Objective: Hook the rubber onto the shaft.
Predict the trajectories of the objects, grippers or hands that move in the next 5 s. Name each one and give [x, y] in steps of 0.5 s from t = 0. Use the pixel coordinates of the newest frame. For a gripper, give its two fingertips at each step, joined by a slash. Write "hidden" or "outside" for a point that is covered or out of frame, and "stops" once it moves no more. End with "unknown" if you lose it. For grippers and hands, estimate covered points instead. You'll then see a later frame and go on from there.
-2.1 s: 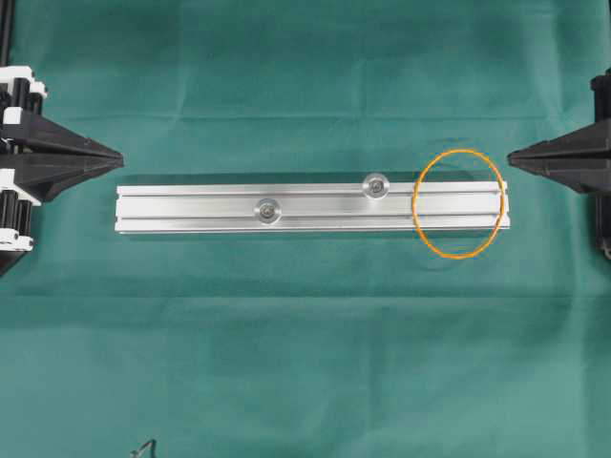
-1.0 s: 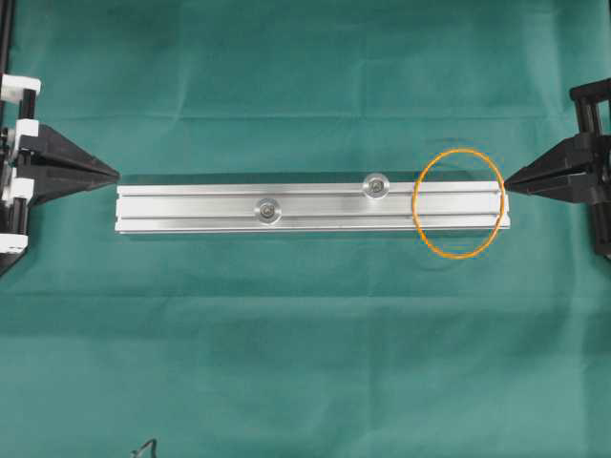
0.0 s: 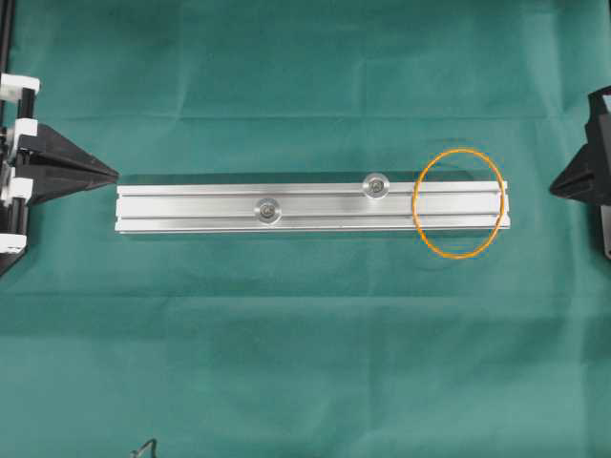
robot's right gripper: [556, 194]/[556, 192] [581, 189]/[581, 187] [585, 195]/[584, 176] [587, 222]/[582, 150] [583, 225]/[578, 153] [530, 227]/[525, 155] [493, 231]/[488, 160] [493, 231]/[488, 160] [489, 242]/[483, 172] [472, 276]/[465, 210] [462, 292]/[454, 229]

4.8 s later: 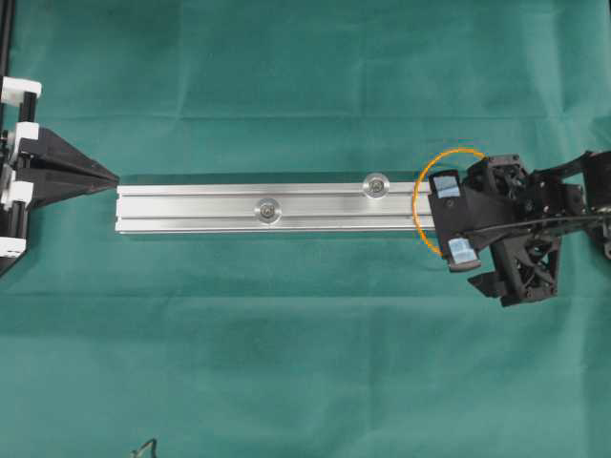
orange rubber band: [458, 203] [458, 203] [458, 203] [458, 203] [456, 213] [456, 211] [454, 216] [464, 184] [467, 181] [432, 183] [398, 184]
robot's right gripper: [467, 287]/[459, 224] [464, 299]/[456, 238] [460, 303]/[453, 243] [458, 300]/[452, 248] [460, 276]/[460, 271] [458, 272]/[458, 267] [471, 264]/[471, 259] [492, 235]/[492, 229] [496, 232]/[496, 226] [468, 234]/[468, 228] [416, 234]/[416, 228]

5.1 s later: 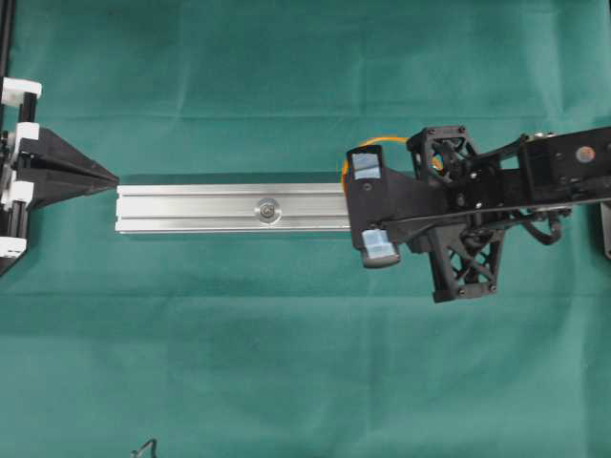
orange rubber band: [390, 183] [385, 186] [386, 194] [384, 194] [384, 197] [382, 206] [382, 217] [384, 226] [384, 233] [378, 234] [360, 227]
robot's right gripper: [410, 234]/[409, 229] [404, 235]/[404, 230] [401, 240]/[401, 235] [396, 240]/[396, 235] [396, 241]/[396, 236] [394, 252]/[393, 246] [392, 264]/[392, 259] [393, 279]/[393, 273] [392, 294]/[391, 288] [376, 298]/[376, 293] [338, 289]/[340, 285]

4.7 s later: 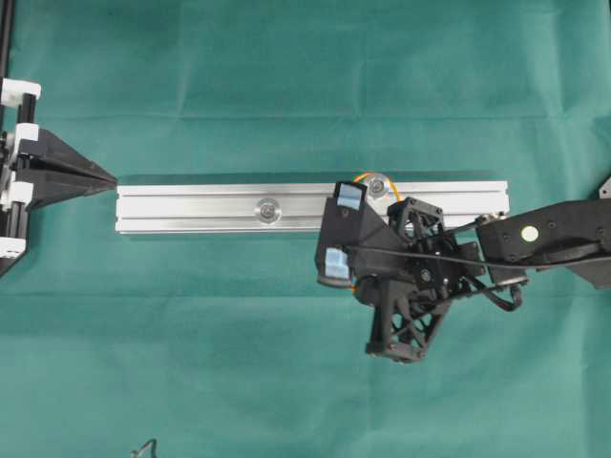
orange rubber band: [371, 234] [350, 221] [341, 219] [338, 212] [337, 208] [335, 204] [330, 197] [326, 196] [322, 197] stops
robot's right gripper: [357, 298]/[358, 293] [324, 273]/[327, 269] [296, 268]/[300, 265] [289, 248]/[293, 246] [289, 247]/[293, 245] [289, 245]/[294, 243] [273, 220]/[277, 218] [258, 215]/[262, 213] [250, 213]/[254, 211] [247, 215]/[252, 214] [241, 213]/[246, 211]

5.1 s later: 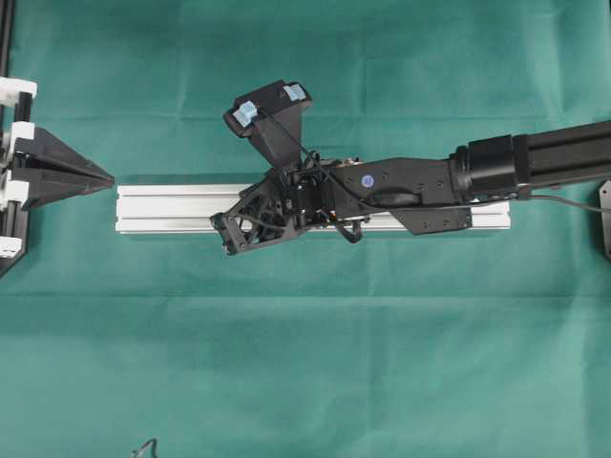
robot's right gripper: [240, 213]/[244, 211] [237, 213]/[241, 212] [238, 227]/[242, 226] [245, 234]/[249, 233] [271, 233]/[275, 231] [293, 232]/[297, 231] [307, 229]/[312, 228] [316, 227]/[320, 225] [303, 232]/[334, 220] [293, 234]/[341, 212] [295, 227]/[344, 205]

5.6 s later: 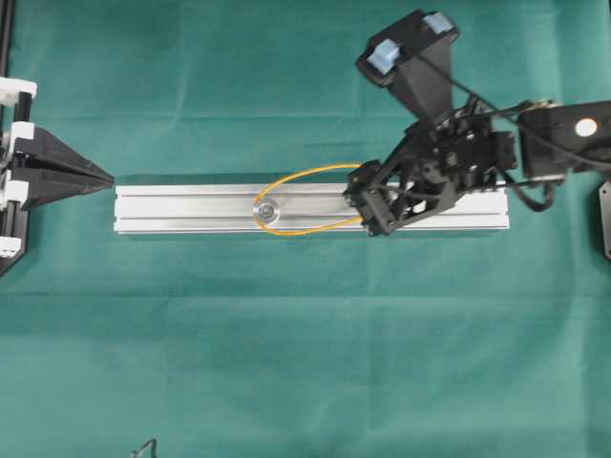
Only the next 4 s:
robot's right gripper: [343, 190]/[395, 164] [352, 190]/[402, 159] [360, 200]/[395, 148] [373, 206]/[391, 143] [391, 203]/[407, 140] [432, 194]/[445, 131] [443, 195]/[454, 131] [440, 194]/[450, 131] unknown

